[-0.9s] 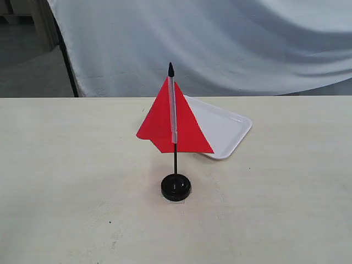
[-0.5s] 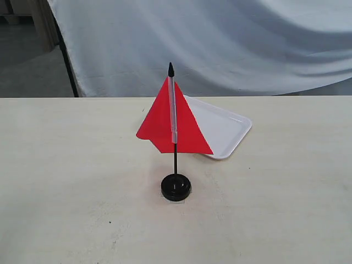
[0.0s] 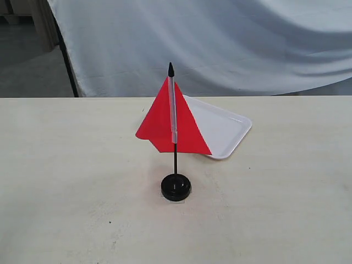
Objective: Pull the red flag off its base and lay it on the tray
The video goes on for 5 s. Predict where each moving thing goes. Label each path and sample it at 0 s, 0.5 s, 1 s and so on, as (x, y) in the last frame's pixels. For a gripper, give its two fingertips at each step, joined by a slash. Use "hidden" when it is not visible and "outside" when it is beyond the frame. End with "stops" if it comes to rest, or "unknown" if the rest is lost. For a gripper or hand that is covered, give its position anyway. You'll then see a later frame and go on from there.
red flag on black pole: (173, 125) (173, 125) (173, 125) (173, 125) (173, 125) (173, 125) (173, 125) (169, 127) (175, 109) (204, 68) (225, 96)
robot's right gripper: outside outside (349, 110)/(349, 110) (231, 175)/(231, 175) (203, 191)/(219, 172) (193, 169)/(227, 136) (170, 156)/(199, 126) (157, 161)/(172, 141) (165, 151)/(166, 149) (220, 76)/(222, 74) (233, 104)/(234, 103)

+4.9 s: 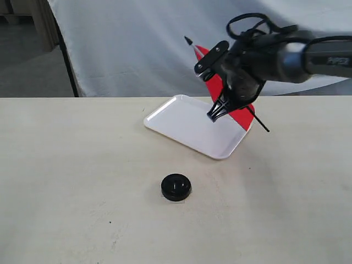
red flag on black pole: (228, 91) (215, 117) (212, 119) stops
robot's right gripper: (237, 99)/(238, 97) (223, 120)/(224, 119) (205, 133)/(223, 112) (232, 104)/(233, 104) (345, 110)/(345, 110) outside outside outside outside outside outside

